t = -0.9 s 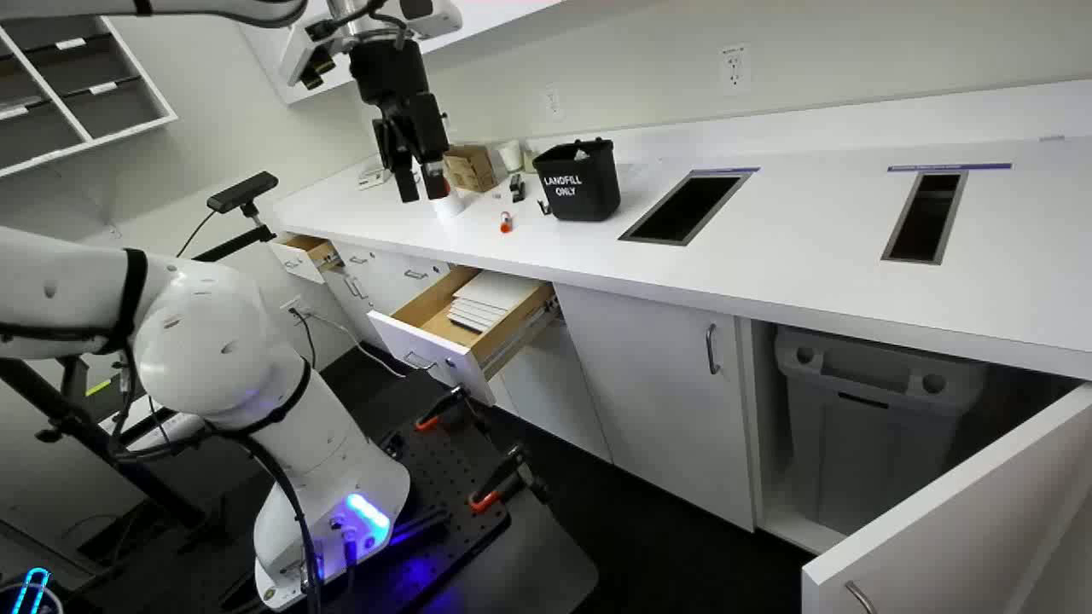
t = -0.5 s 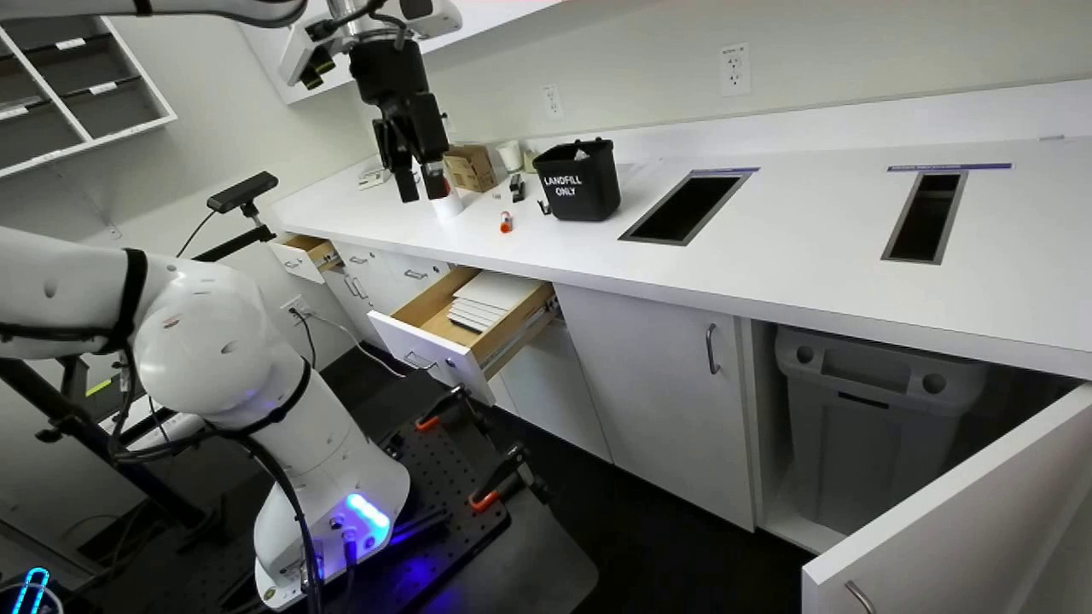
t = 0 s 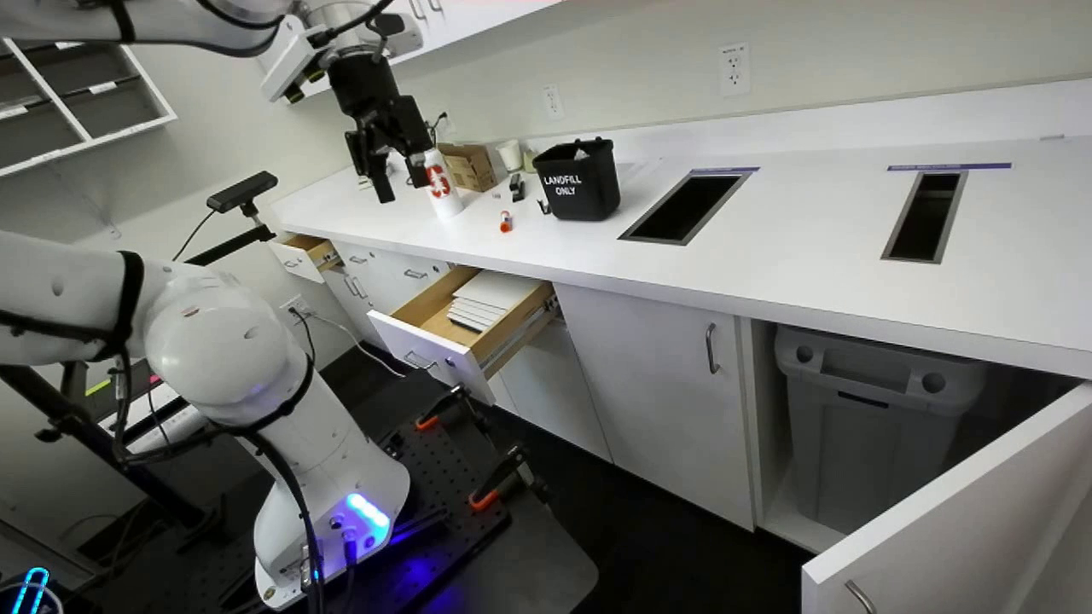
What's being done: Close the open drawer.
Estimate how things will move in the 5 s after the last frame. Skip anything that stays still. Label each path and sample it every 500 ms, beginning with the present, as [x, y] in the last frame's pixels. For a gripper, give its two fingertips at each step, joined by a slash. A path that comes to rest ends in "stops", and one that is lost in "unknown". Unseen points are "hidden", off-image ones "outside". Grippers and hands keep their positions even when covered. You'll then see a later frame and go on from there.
gripper: [424, 187]/[391, 202] [386, 215]/[351, 239] [384, 221]/[348, 247] [367, 251]/[333, 280] [366, 292]/[341, 326] [364, 291]/[343, 327] [357, 308]/[352, 332] [387, 334]/[386, 336] [390, 348]/[390, 348] [392, 338]/[392, 338] [404, 338]/[404, 339]

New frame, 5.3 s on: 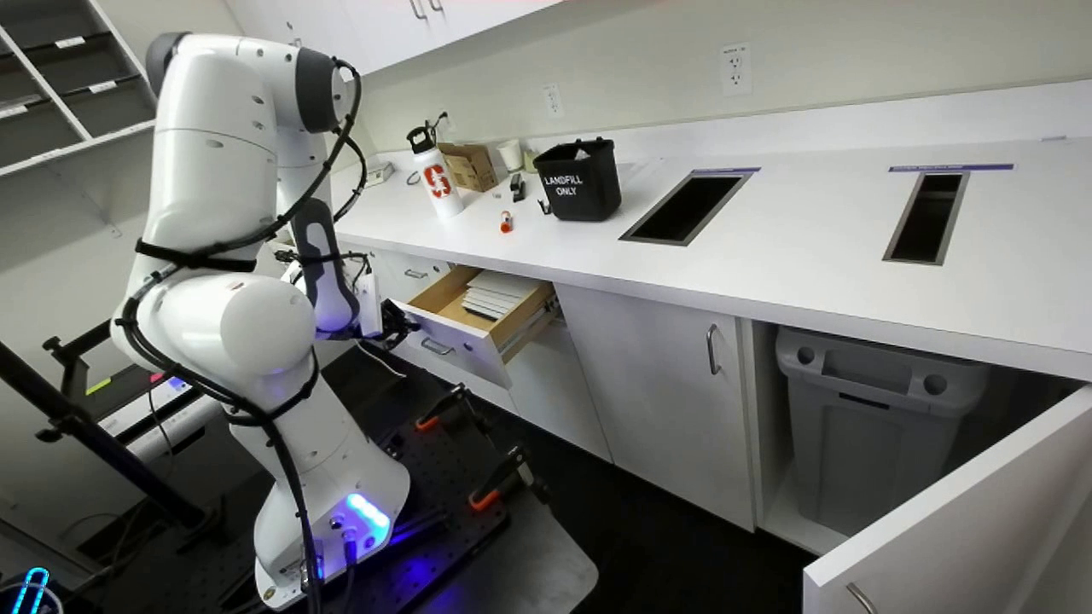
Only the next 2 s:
white drawer with wooden interior: [474, 319] [491, 308] [509, 300] stops
gripper: [417, 329]/[417, 329] [444, 309]/[444, 309] [479, 285]/[479, 285] [484, 277]/[484, 277] [436, 284]/[436, 284]

